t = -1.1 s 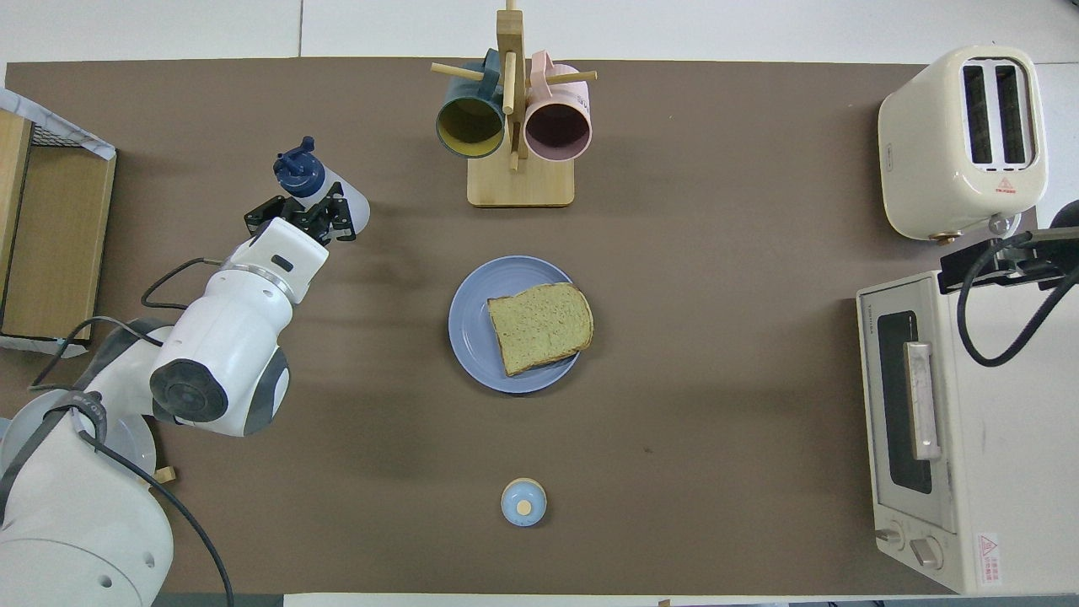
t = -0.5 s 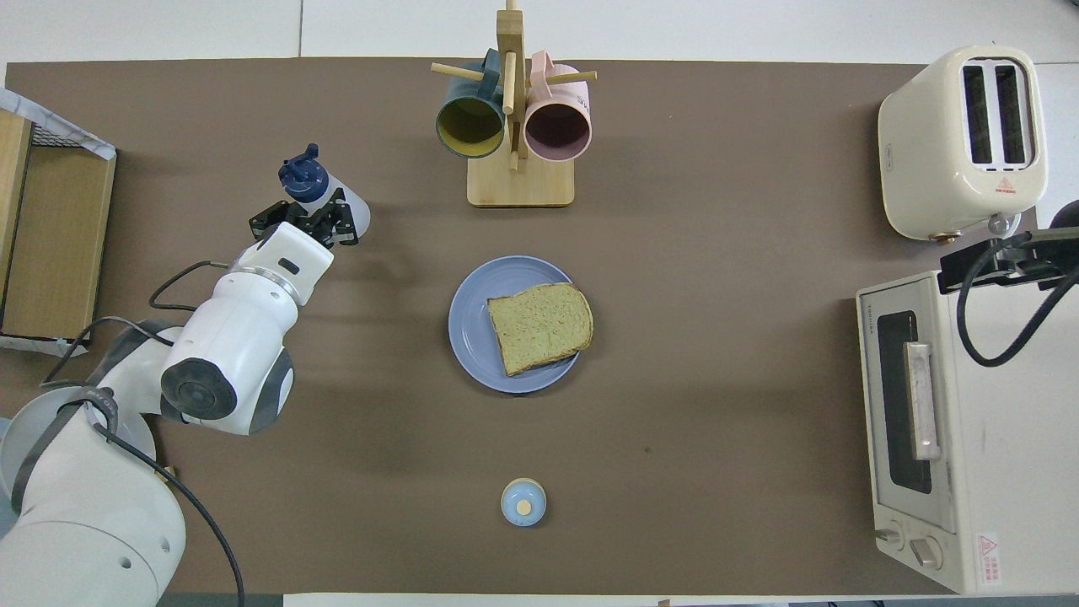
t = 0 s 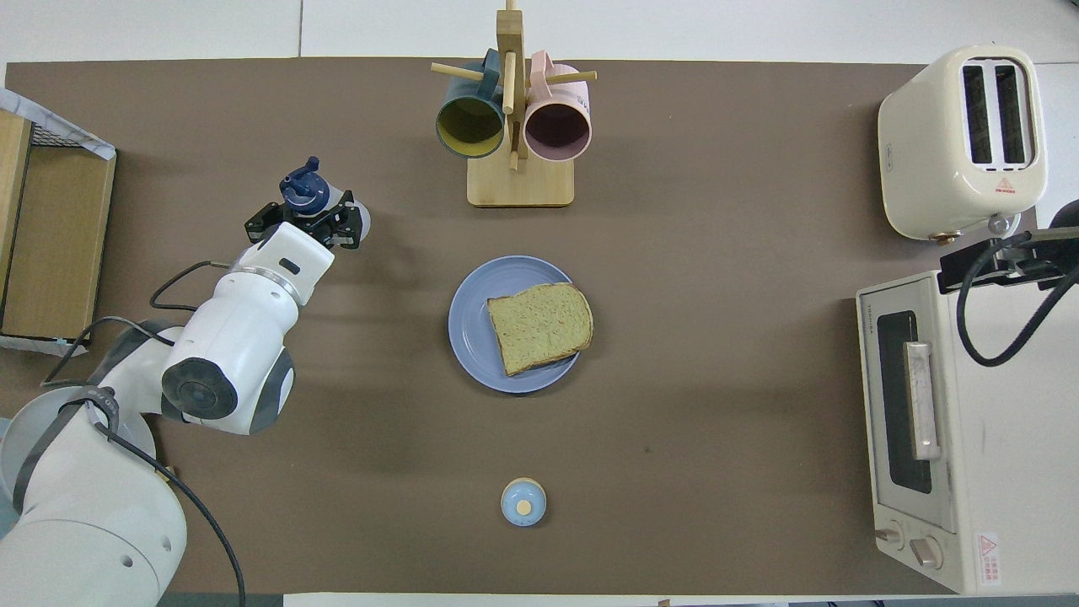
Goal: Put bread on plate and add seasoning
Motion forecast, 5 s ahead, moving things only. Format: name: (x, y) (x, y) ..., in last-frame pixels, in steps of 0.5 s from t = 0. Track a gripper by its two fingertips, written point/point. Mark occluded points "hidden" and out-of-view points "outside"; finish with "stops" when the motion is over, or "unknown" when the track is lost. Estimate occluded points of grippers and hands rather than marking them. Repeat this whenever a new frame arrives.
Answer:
robot's left gripper: (345, 192)/(305, 191) (354, 198)/(293, 196) (343, 199)/(282, 198) (330, 197)/(268, 197) (349, 223)/(289, 221) (366, 260)/(306, 257) (348, 289)/(283, 287) (296, 287)/(217, 285) (223, 285)/(129, 287) (137, 333)/(34, 339) (91, 339)/outside

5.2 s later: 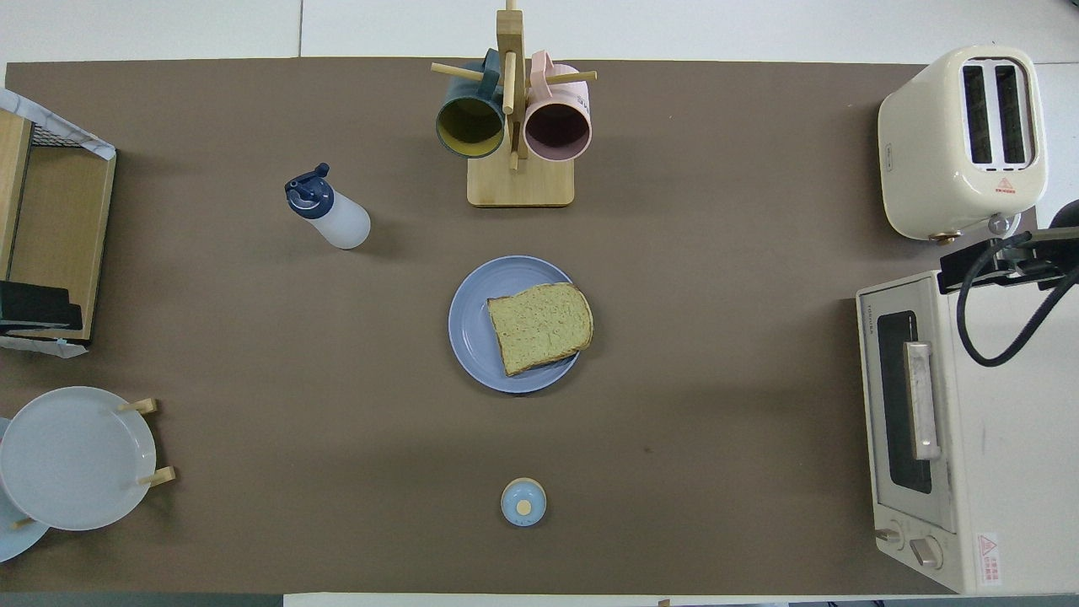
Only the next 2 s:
robot's left gripper: (65, 319)/outside (100, 255)/outside (155, 266)/(62, 279) (140, 268)/(45, 282) (149, 259)/(54, 272)

